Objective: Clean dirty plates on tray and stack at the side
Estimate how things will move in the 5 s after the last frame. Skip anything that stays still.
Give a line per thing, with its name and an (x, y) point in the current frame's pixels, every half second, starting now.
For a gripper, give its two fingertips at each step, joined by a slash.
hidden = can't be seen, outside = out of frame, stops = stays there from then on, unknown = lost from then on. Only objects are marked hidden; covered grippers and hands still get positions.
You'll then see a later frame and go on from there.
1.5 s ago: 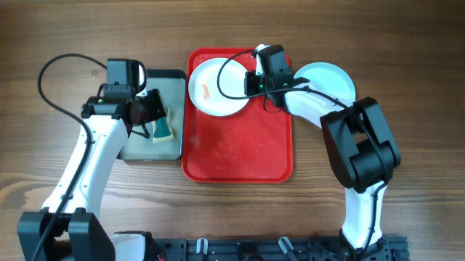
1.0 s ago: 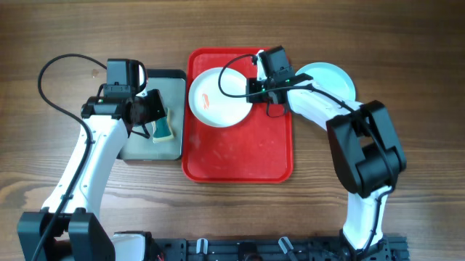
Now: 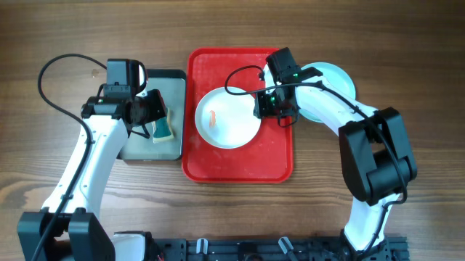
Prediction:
green and yellow sponge: (162, 126) (162, 126) (162, 126) (162, 126) (162, 126) (162, 126) (162, 126) (162, 126) (162, 125) (158, 112) (156, 101)
robot's left gripper: (156, 107)/(156, 107) (156, 107)/(156, 107) (156, 107)/(156, 107) (154, 108)/(157, 107) (156, 117)/(162, 115) (157, 121)/(164, 119) (158, 124)/(165, 122) (161, 126)/(166, 124) (163, 125)/(163, 125) (157, 107)/(157, 107) (151, 98)/(151, 98)
robot's right gripper: (256, 113)/(265, 113) (253, 110)/(272, 109) (259, 108)/(265, 107) (266, 107)/(266, 107) stops

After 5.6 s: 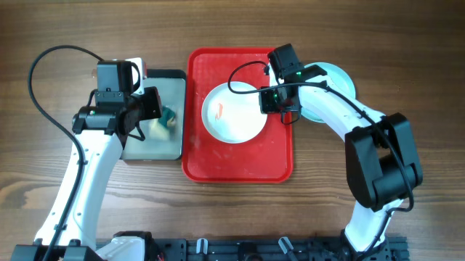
green and yellow sponge: (163, 123) (158, 130) (158, 130) (158, 130) (158, 130) (158, 127) (154, 115) (149, 100) stops
robot's left gripper: (151, 98)/(152, 98) (147, 108)/(160, 106) (154, 128)/(166, 127) (155, 130)/(164, 129) (155, 131)/(165, 130) (160, 133)/(160, 133) (153, 110)/(153, 110) (150, 103)/(150, 103) (148, 105)/(148, 105) stops
robot's right gripper: (266, 107)/(267, 107) (262, 107)/(271, 107) (261, 107)/(271, 107) (261, 107)/(271, 106) (261, 107)/(271, 106) (261, 107)/(271, 106) (253, 107)/(279, 106) (246, 92)/(275, 90) (246, 92)/(275, 90) (246, 94)/(269, 93) (254, 107)/(267, 106)

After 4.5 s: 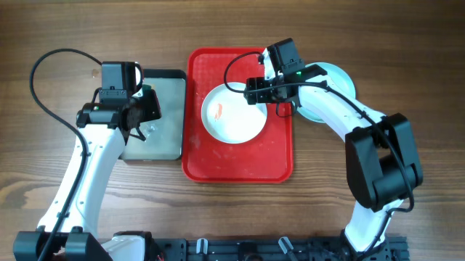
green and yellow sponge: (147, 100) (147, 100) (147, 101) (147, 101) (147, 100) (147, 98) (148, 96) (174, 82) (199, 94) (212, 113) (210, 115)
robot's left gripper: (147, 104)/(147, 104) (147, 105)/(147, 105) (147, 105)/(147, 105) (147, 106)/(147, 106) (147, 106)/(147, 106) (146, 101)/(147, 101) (148, 100)/(148, 100) (165, 71)/(165, 71) (220, 106)/(220, 106) (213, 114)/(213, 114) (210, 116)/(210, 116)
robot's right gripper: (246, 95)/(268, 93) (255, 107)/(267, 106) (257, 109)/(267, 109) (257, 110)/(268, 110) (267, 114)/(268, 114) (266, 112)/(266, 112) (264, 113)/(264, 113) (263, 114)/(263, 114) (258, 115)/(258, 115) stops

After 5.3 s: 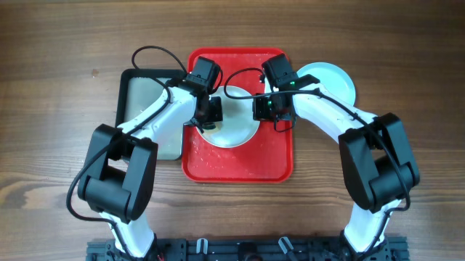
green and yellow sponge: (211, 116) (213, 117) (217, 118) (224, 117) (226, 112) (209, 109) (211, 117) (224, 117) (238, 117) (214, 112) (166, 104)
robot's left gripper: (210, 118)/(210, 118) (215, 120)/(215, 120) (223, 121)/(223, 121) (230, 123)/(231, 123) (228, 115)/(228, 115) (212, 113)/(212, 113) (212, 119)/(212, 119) (224, 120)/(224, 120) (244, 121)/(244, 121) (222, 102)/(222, 102) (160, 102)/(160, 102)

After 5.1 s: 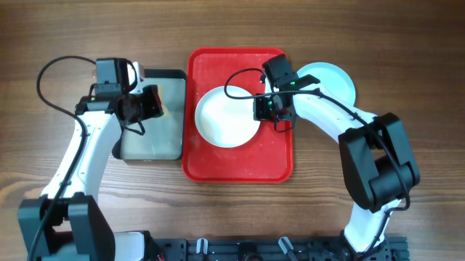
white plate: (227, 117) (227, 117) (227, 117) (227, 116) (230, 108) (234, 97) (227, 89) (198, 80) (165, 84) (152, 93) (150, 97)
green and yellow sponge: (156, 102) (160, 115) (162, 117) (161, 118) (161, 118) (161, 118) (160, 118) (160, 117) (160, 117) hidden hidden
robot's left gripper: (157, 104)/(157, 104) (159, 117)/(159, 117) (152, 116)/(165, 113) (144, 118)/(174, 111) (144, 118)/(174, 111) (138, 116)/(170, 110) (134, 112)/(167, 105) (105, 64)/(146, 57) (98, 61)/(140, 54) stops
robot's right gripper: (258, 115)/(259, 115) (258, 115)/(259, 115) (258, 115)/(259, 115) (258, 114)/(259, 114) (261, 106)/(261, 106) (267, 87)/(267, 87) (265, 82)/(265, 82) (231, 72)/(232, 72) (193, 73)/(194, 72) (182, 69)/(182, 69) (158, 90)/(159, 90)

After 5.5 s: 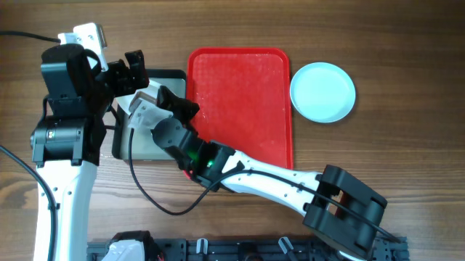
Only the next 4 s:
white plate: (147, 102) (144, 101) (143, 100) (142, 100) (148, 105) (158, 112) (179, 103) (220, 83) (304, 68)
robot's right gripper: (162, 88)/(162, 88) (157, 88)/(157, 88) (156, 87)/(156, 87) (156, 87)/(156, 87) (156, 87)/(156, 87) (184, 86)/(184, 86) (187, 94)/(188, 94) (258, 65)/(258, 65) (361, 62)/(362, 62)

